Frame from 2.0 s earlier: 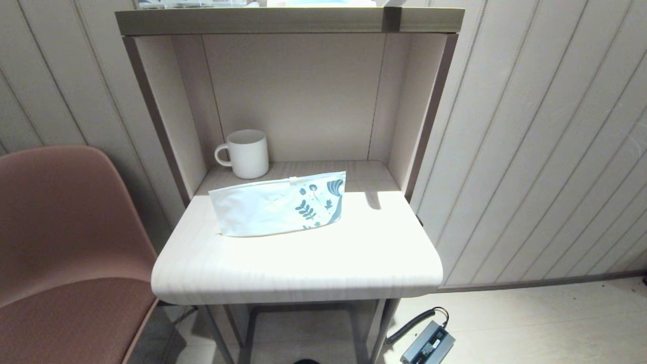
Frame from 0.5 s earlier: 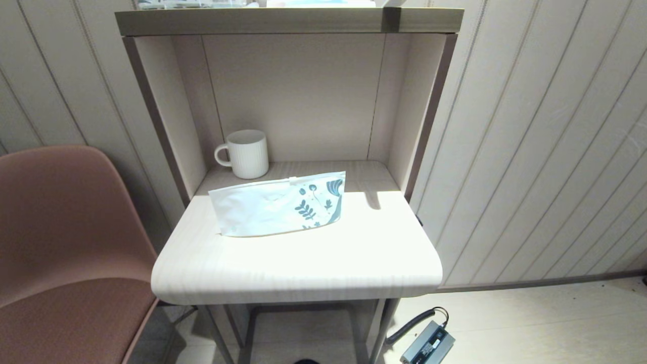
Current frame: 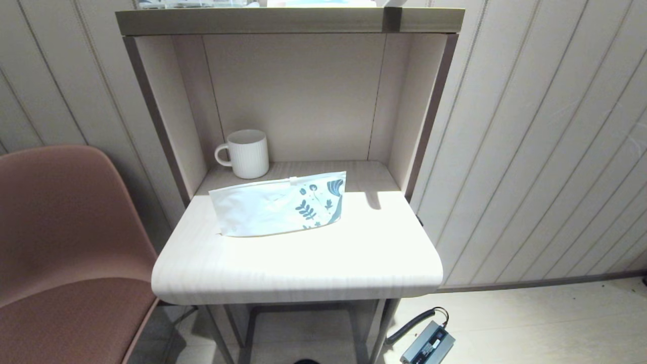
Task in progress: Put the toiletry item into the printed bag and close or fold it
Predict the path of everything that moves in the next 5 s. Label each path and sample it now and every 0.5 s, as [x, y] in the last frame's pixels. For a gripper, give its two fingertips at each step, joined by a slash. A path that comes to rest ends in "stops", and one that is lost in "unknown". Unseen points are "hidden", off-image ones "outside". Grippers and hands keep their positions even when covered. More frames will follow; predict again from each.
robot's right gripper: outside [598, 237]/[597, 236] [439, 199]/[441, 199] [400, 203]/[402, 203] [365, 207]/[385, 200] [333, 199]/[359, 189] [325, 200]/[346, 186] [326, 200]/[347, 186] [318, 198]/[338, 183] [309, 206]/[329, 189] [312, 202]/[323, 192]

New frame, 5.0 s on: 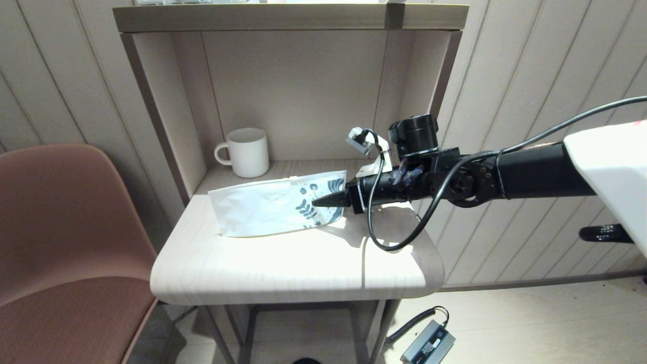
white zip bag with leaf print: [279, 205] [287, 194] [294, 193] [320, 184] [356, 196] [354, 243] [362, 253] [341, 250] [321, 247] [308, 241] [308, 247]
robot's left gripper: outside outside outside outside outside [23, 91]/[20, 91] [177, 214]/[175, 217] [290, 172]/[286, 186] [327, 193]/[335, 273] [317, 189]/[336, 271] [301, 143]/[320, 212]
robot's right gripper: [312, 202]/[323, 192] [314, 201]/[315, 200] [322, 199]/[323, 198] [363, 192]/[364, 191] [397, 205]/[398, 204] [404, 250]/[404, 248] [416, 257]/[416, 253] [394, 249]/[394, 246] [381, 250]/[381, 247] [373, 250]/[373, 246] [374, 255]/[374, 251]

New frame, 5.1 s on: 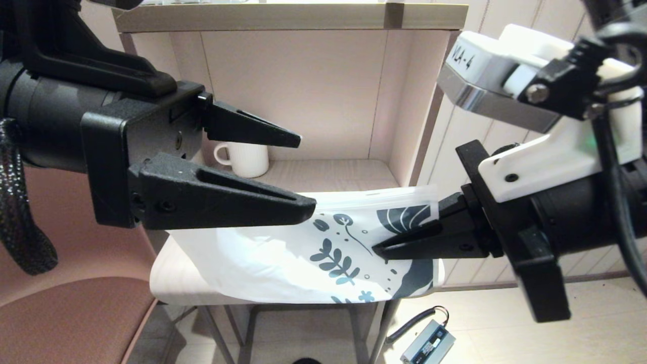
white zip bag with leaf print: [308, 249] [304, 242] [299, 245] [298, 245] [298, 244] [298, 243] [297, 242] [296, 241] [296, 244] [300, 248] [311, 250]
robot's left gripper: [301, 141]/[319, 210] [304, 158]/[322, 234] [287, 153]/[302, 217] [279, 157]/[292, 220] [279, 158]/[291, 223] [279, 158]/[291, 224] [281, 161]/[293, 230] [283, 174]/[288, 203] [287, 194]/[288, 197] [287, 197]/[288, 200] [280, 206]/[281, 210]
robot's right gripper: [373, 254]/[374, 250] [369, 247]/[369, 243] [365, 249]/[365, 245] [365, 248]/[365, 244] [365, 247]/[365, 244] [364, 247]/[364, 243] [360, 243]/[360, 240] [359, 244]/[359, 240] [358, 241]/[358, 238] [362, 248]/[363, 245] [381, 249]/[381, 245]

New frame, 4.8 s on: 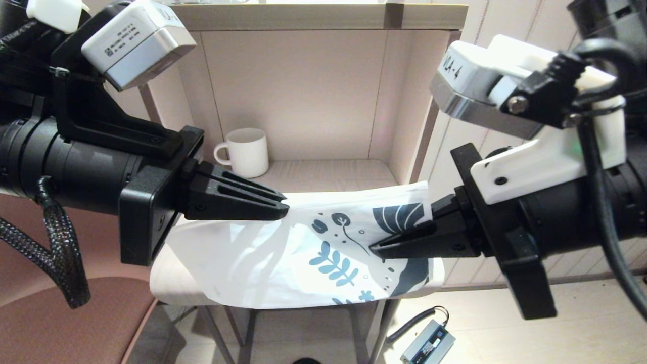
white zip bag with leaf print: [304, 251] [320, 248] [336, 245] [351, 240] [366, 236] [364, 237] [363, 237] [362, 236] [362, 240] [355, 242] [346, 233]
robot's left gripper: [285, 202]/[285, 206] [270, 214]/[270, 217] [250, 219]/[250, 222] [235, 226]/[235, 230] [231, 226]/[231, 229] [232, 225]/[232, 228] [231, 220]/[231, 239] [230, 211]/[230, 268] [230, 220]/[227, 292] [242, 208]/[241, 282] [246, 214]/[245, 291]
robot's right gripper: [374, 252]/[374, 248] [390, 242]/[390, 238] [420, 223]/[420, 220] [440, 225]/[439, 221] [437, 229]/[437, 225] [434, 234]/[434, 230] [433, 233]/[433, 230] [433, 235]/[432, 232] [434, 241]/[434, 237] [426, 244]/[426, 240] [420, 235]/[419, 232]

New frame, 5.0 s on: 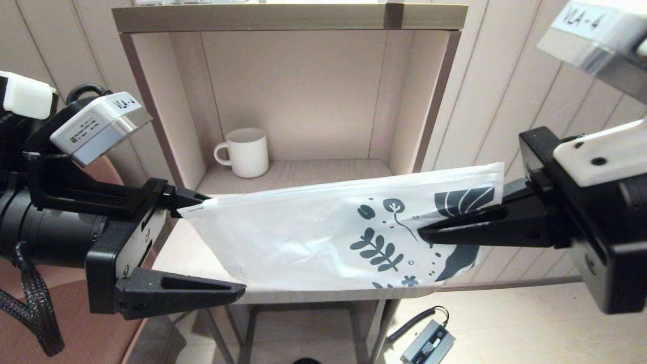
white zip bag with leaf print: [346, 233] [345, 233] [342, 239] [339, 245] [336, 250] [335, 254] [317, 253] [276, 243] [279, 220] [285, 218] [284, 217]
robot's left gripper: [246, 214]/[245, 291] [250, 226]/[248, 270] [253, 254]/[253, 257] [251, 261]/[250, 263] [251, 257]/[251, 260] [251, 259]/[250, 262] [244, 277]/[243, 280] [214, 265]/[214, 267] [211, 240]/[211, 242] [221, 239]/[221, 241] [220, 240]/[220, 242]
robot's right gripper: [420, 235]/[419, 232] [419, 237]/[419, 233] [418, 238]/[417, 234] [419, 242]/[419, 238] [417, 243]/[416, 239] [414, 262]/[413, 221] [437, 272]/[433, 196] [475, 134]/[494, 128] [477, 76]/[479, 78] [445, 52]/[446, 55] [458, 21]/[459, 24]

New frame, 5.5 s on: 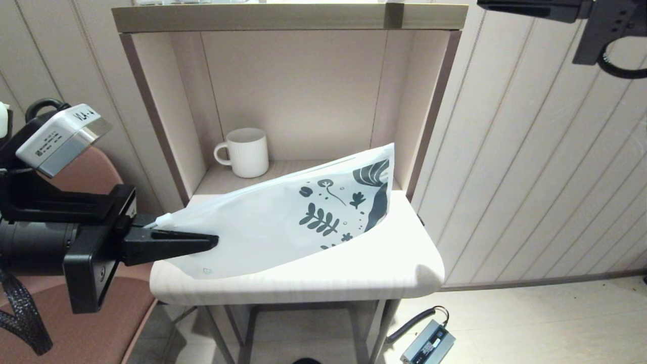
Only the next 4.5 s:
robot's right gripper: outside/[477, 2] outside outside/[476, 2] outside [457, 15]/[458, 18] [458, 59]/[458, 61] [480, 58]/[480, 60] [486, 57]/[486, 59] [487, 59]/[487, 61] [479, 73]/[479, 75]

